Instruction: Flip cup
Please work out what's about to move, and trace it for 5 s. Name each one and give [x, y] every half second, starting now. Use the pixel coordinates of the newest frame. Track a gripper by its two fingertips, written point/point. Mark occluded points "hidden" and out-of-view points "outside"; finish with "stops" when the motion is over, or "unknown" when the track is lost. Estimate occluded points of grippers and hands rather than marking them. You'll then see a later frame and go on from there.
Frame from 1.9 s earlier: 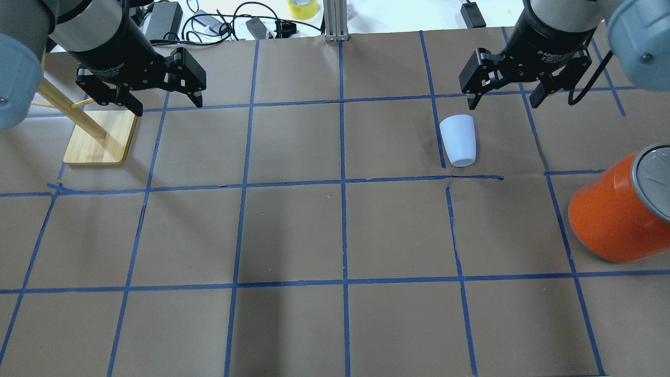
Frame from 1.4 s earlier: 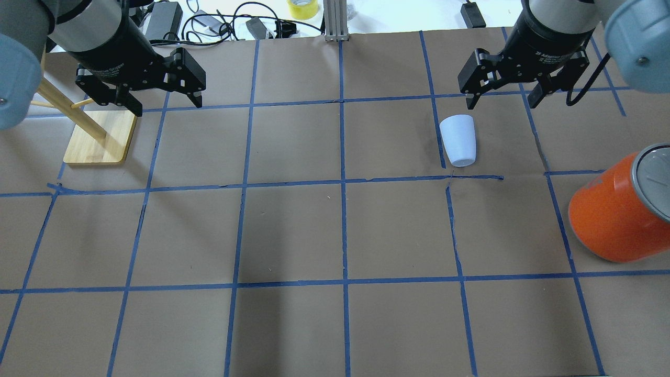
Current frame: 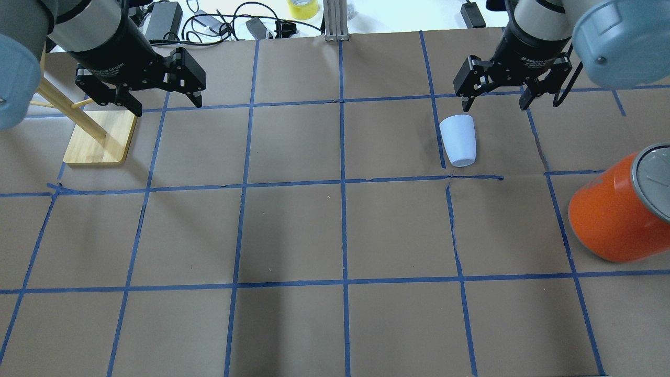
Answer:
robot's right gripper: [467, 107]/[519, 106] [459, 103]/[506, 102] [452, 104]/[497, 104] [444, 115]/[485, 115] [440, 122]/[478, 124] [442, 122]/[478, 125] [439, 127]/[475, 129] [439, 133]/[474, 133] [443, 136]/[468, 135] [452, 137]/[461, 137] [450, 130]/[459, 129]

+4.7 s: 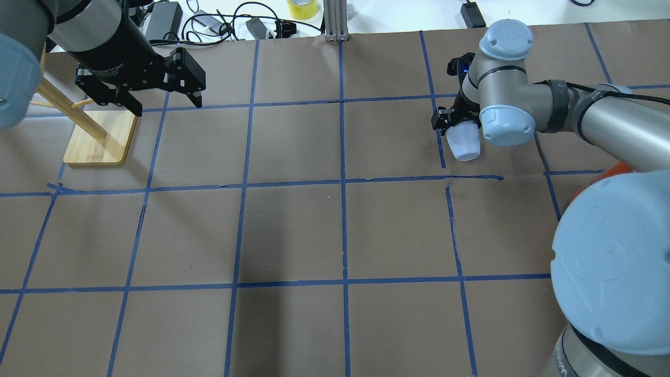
pale blue cup: [463, 136] [453, 133] [419, 139] [382, 152] [360, 157] [341, 160] [327, 170] [325, 172] [323, 175] stops
robot's right gripper: [453, 133]/[462, 132] [443, 129]/[452, 127] [405, 132]/[413, 129] [364, 153]/[371, 147] [351, 159]/[355, 151] [329, 166]/[328, 157] [313, 177]/[312, 169] [313, 182]/[312, 173] [312, 183]/[311, 174] [310, 191]/[309, 170] [311, 194]/[310, 161]

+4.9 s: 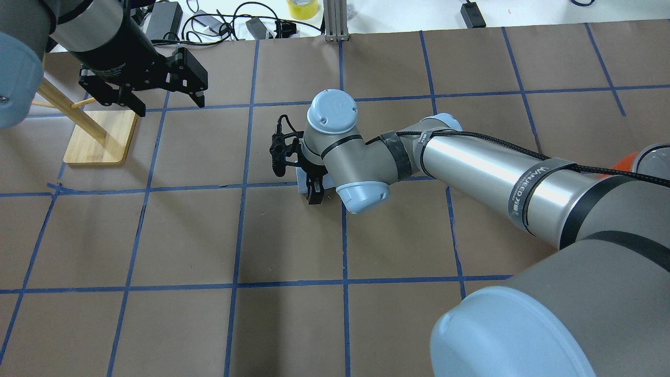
pale blue cup: [320, 177] [319, 176] [319, 176] [319, 176] [320, 176] [321, 175] [323, 173] [323, 169] [318, 146] [264, 106] [209, 107]
robot's left gripper: [147, 112]/[200, 102] [159, 113]/[210, 103] [194, 130]/[238, 117] [239, 157]/[274, 144] [270, 166]/[300, 151] [288, 176]/[314, 161] [301, 176]/[322, 162] [320, 162]/[325, 158] [319, 135]/[321, 133] [271, 93]/[273, 92] [222, 100]/[224, 100]
robot's right gripper: [310, 196]/[309, 162] [316, 189]/[317, 154] [354, 163]/[361, 129] [410, 154]/[427, 118] [441, 157]/[477, 125] [460, 128]/[511, 108] [473, 115]/[532, 106] [476, 112]/[535, 103] [483, 95]/[542, 88] stops

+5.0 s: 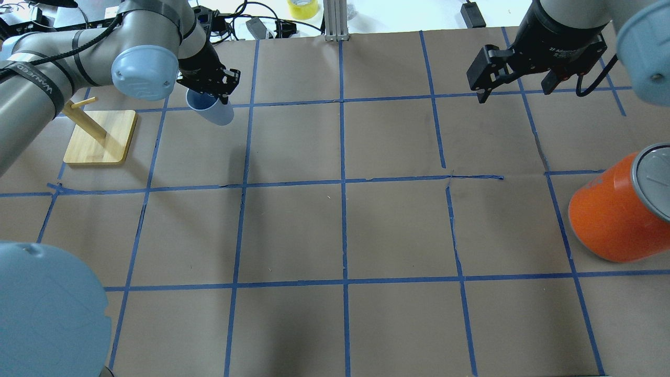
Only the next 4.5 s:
pale blue cup: [209, 107] [199, 114] [188, 122] stops
robot's left gripper: [222, 100]/[224, 100] [202, 107]/[204, 107] [198, 118]/[200, 118] [199, 121]/[201, 121] [194, 119]/[204, 120] [167, 96]/[206, 102] [162, 81]/[208, 90] [161, 95]/[209, 105] [160, 116]/[210, 120] [164, 116]/[215, 116]

